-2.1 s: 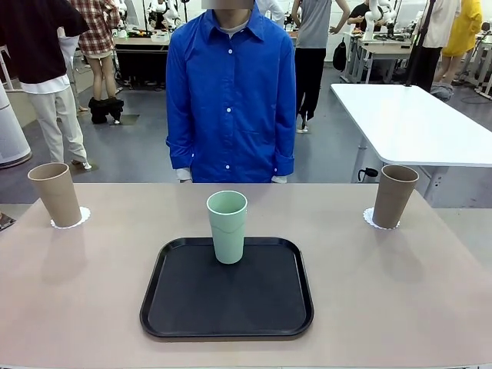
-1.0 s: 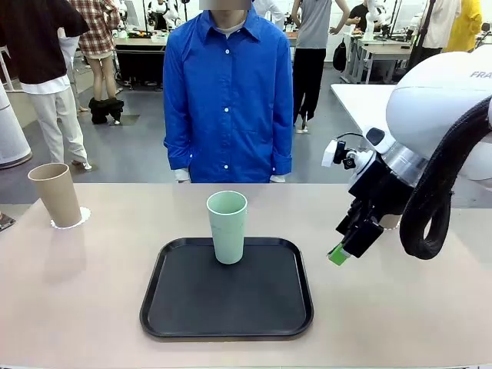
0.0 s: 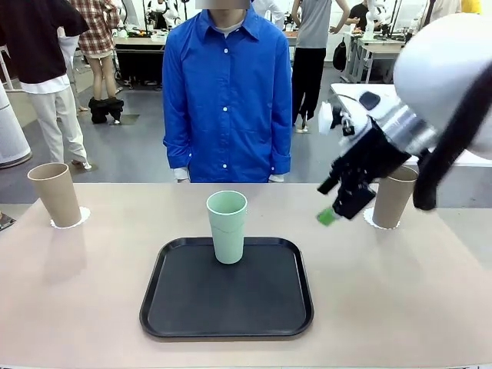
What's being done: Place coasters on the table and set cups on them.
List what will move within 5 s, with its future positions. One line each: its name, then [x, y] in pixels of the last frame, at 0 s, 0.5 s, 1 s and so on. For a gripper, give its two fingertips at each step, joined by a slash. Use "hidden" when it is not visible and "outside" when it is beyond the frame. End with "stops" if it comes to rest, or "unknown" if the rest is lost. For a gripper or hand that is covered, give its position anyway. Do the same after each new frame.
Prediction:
robot's right gripper: [321, 193]/[321, 221] [279, 171]/[285, 195] [275, 180]/[280, 204] [274, 179]/[280, 204] [287, 192]/[292, 218] [274, 203]/[276, 225] [273, 202]/[275, 224] [263, 209]/[266, 230] [256, 216]/[259, 236] [246, 218]/[248, 238] [242, 220]/[244, 240]

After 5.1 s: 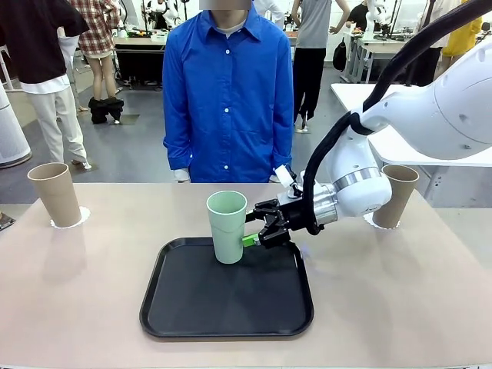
light green cup: [228, 226] [228, 226] [227, 226] [225, 222] [225, 213] [225, 204] [220, 186] [223, 168] [238, 150] [237, 146] [233, 150]
robot's right gripper: [241, 221]/[243, 241] [237, 222]/[240, 243] [229, 222]/[232, 242] [220, 231]/[221, 240] [222, 228]/[225, 243] [220, 209]/[224, 225] [216, 184]/[218, 199] [216, 181]/[216, 196] [243, 151]/[242, 161] [230, 152]/[230, 161] [230, 153]/[230, 161]

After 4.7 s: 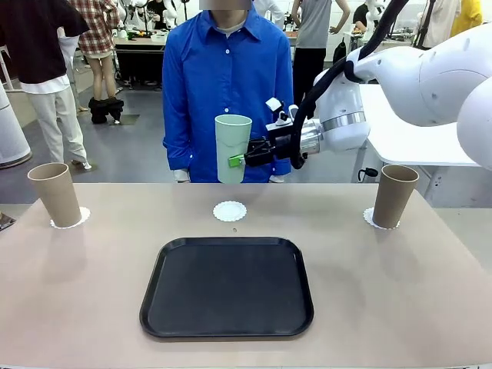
light green cup: [232, 148] [233, 151] [231, 160] [230, 168] [228, 176] [228, 182] [228, 185] stops
robot's right gripper: [229, 153]/[229, 162] [231, 154]/[231, 163] [229, 167]/[230, 180] [228, 173]/[229, 187] [226, 178]/[228, 191] [226, 183]/[227, 195] [225, 186]/[227, 197] [227, 187]/[229, 201] [227, 189]/[230, 202] [229, 190]/[232, 203] [232, 188]/[235, 201]

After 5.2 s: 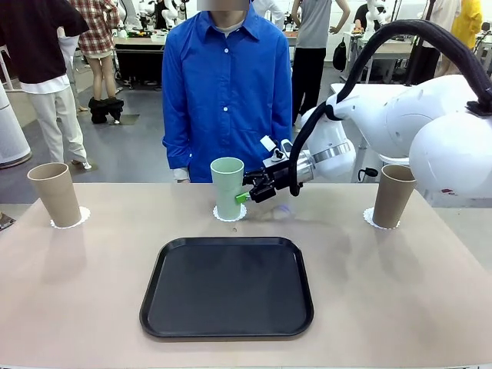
robot's right gripper: [233, 186]/[237, 199] [240, 181]/[243, 194] [261, 180]/[262, 192] [285, 176]/[274, 178] [305, 181]/[281, 185] [313, 181]/[288, 186] [313, 180]/[287, 186] [313, 180]/[288, 186] [380, 199]/[343, 200] [408, 197]/[367, 196] [412, 204]/[395, 198]

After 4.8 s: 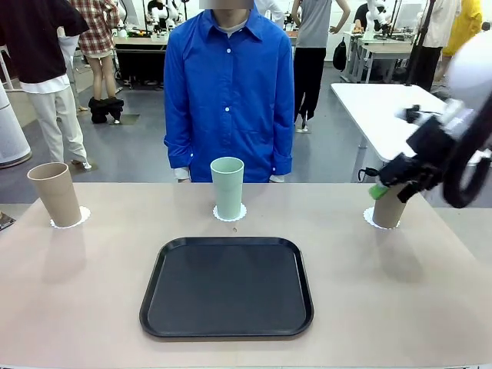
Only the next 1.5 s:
robot's right gripper: [399, 198]/[370, 195] [434, 205]/[443, 189] [450, 216]/[466, 185] [470, 222]/[484, 187]

